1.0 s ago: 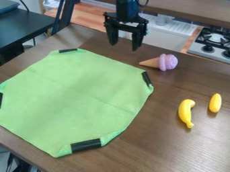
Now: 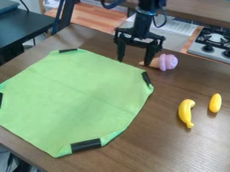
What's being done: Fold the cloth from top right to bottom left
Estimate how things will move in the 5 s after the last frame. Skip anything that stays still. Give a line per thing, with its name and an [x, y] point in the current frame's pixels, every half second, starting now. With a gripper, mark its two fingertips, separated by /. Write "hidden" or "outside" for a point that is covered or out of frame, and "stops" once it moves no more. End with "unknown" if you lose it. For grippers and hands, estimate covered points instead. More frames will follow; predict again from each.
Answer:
green cloth with black tape: [71, 99] [71, 99] [71, 99] [71, 99] [71, 99] [72, 99] [72, 99] [69, 100] [62, 101] [55, 102] [46, 98]
black robot gripper: [120, 61]/[146, 65] [126, 72]/[151, 73] [127, 70]/[153, 69] [132, 76]/[157, 75] [135, 80]/[160, 81] [143, 84]/[154, 84] [141, 81]/[144, 80] [122, 72]/[125, 71] [91, 74]/[94, 73] [54, 72]/[58, 70] [22, 73]/[26, 71]

